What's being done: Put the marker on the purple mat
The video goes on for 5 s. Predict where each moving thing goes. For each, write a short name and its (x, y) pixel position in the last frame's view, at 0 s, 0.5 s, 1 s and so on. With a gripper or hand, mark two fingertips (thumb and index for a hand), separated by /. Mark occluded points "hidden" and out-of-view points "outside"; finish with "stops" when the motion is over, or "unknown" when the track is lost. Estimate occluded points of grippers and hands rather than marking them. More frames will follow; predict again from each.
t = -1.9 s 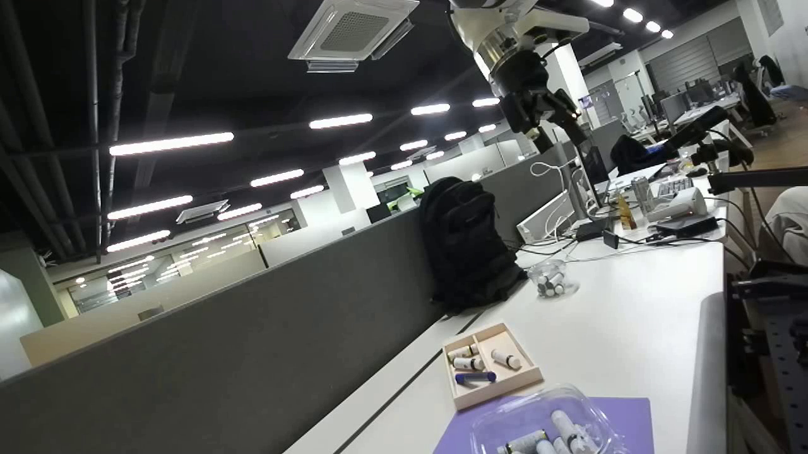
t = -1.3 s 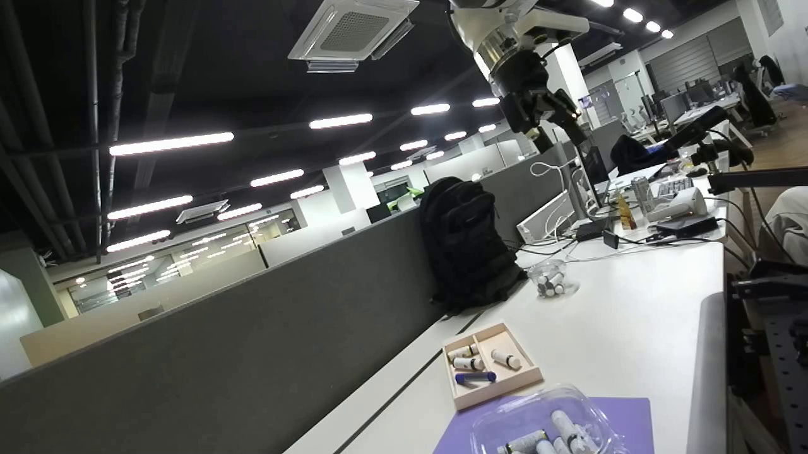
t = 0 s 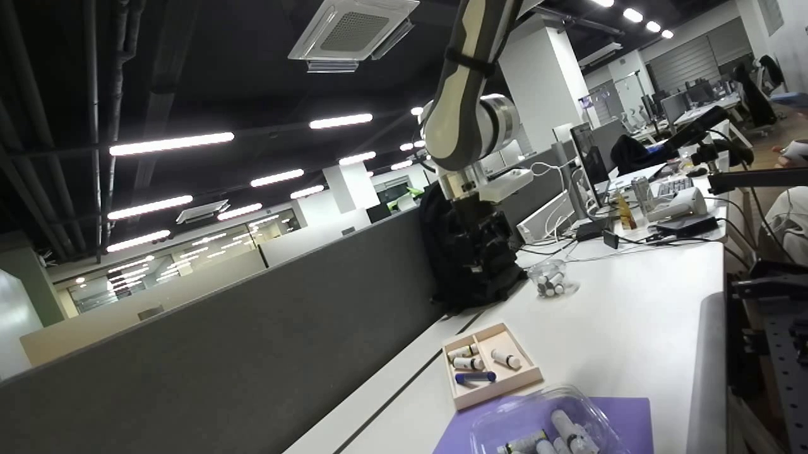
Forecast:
human hand: (789, 146)/(778, 158) (794, 132)/(782, 140) (799, 117)/(787, 122) (797, 116)/(783, 122) (798, 117)/(782, 127) (797, 118)/(781, 128) (796, 119)/(779, 129) (796, 119)/(778, 129) (786, 119)/(765, 130) (782, 125)/(759, 140) (786, 123)/(764, 137)
gripper: (506, 260)/(486, 279) (511, 284)/(490, 305) (508, 291)/(484, 310) (507, 326)/(483, 347) (497, 345)/(475, 367) (494, 361)/(484, 372) (491, 364)/(483, 372) (495, 362)/(482, 376) (487, 368)/(486, 369) (483, 355)/(474, 365) (486, 356)/(467, 378)

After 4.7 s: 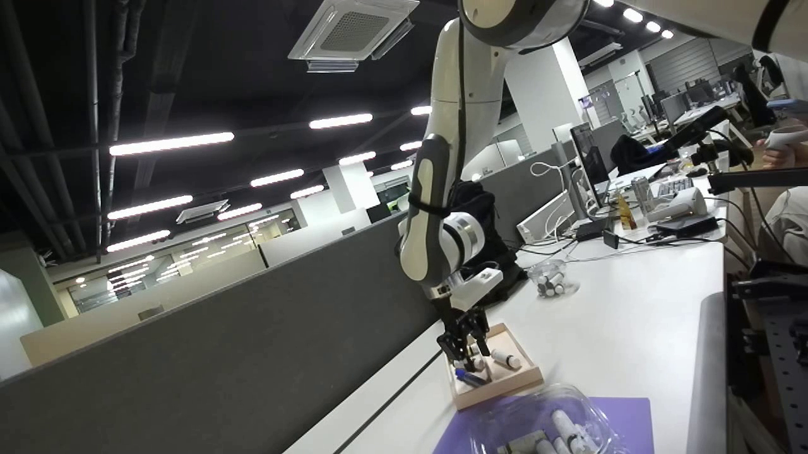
blue-capped marker: (472, 378) (472, 378) (472, 378) (473, 378) (473, 377) (474, 377) (477, 376) (479, 375) (471, 371) (458, 366) (463, 371)
human hand: (781, 127)/(759, 144) (786, 122)/(765, 136) (788, 122)/(766, 135) (787, 124)/(766, 139) (786, 127)/(764, 143) (785, 130)/(763, 145) (785, 132)/(763, 148) (786, 128)/(765, 144) (796, 104)/(780, 116) outside outside
gripper: (485, 354)/(472, 368) (483, 356)/(462, 381) (474, 362)/(457, 383) (474, 370)/(467, 379) (472, 371)/(471, 371) (477, 363)/(469, 373) (485, 358)/(468, 379) (487, 364)/(473, 381) (480, 372)/(475, 378) (455, 362)/(451, 368) (461, 367)/(458, 373)

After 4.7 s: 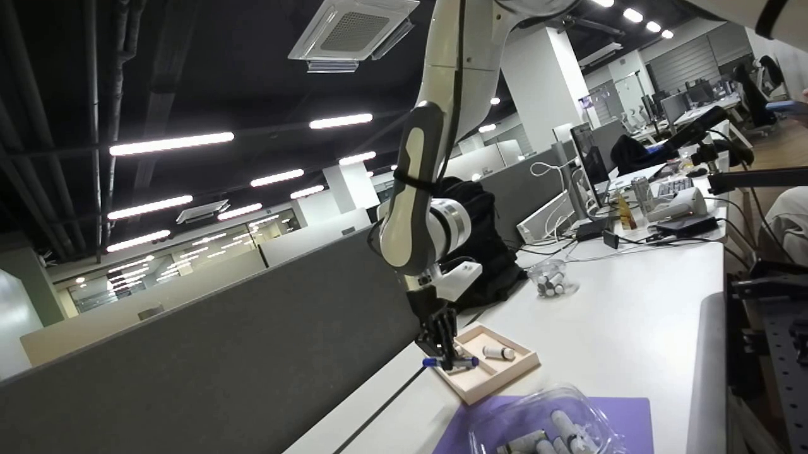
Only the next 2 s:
blue-capped marker: (451, 363) (473, 377) (490, 397) (497, 405) (497, 405)
gripper: (452, 361)/(448, 367) (473, 376)/(472, 382) (493, 396)/(494, 404) (501, 387)/(504, 409) (479, 342)/(480, 363)

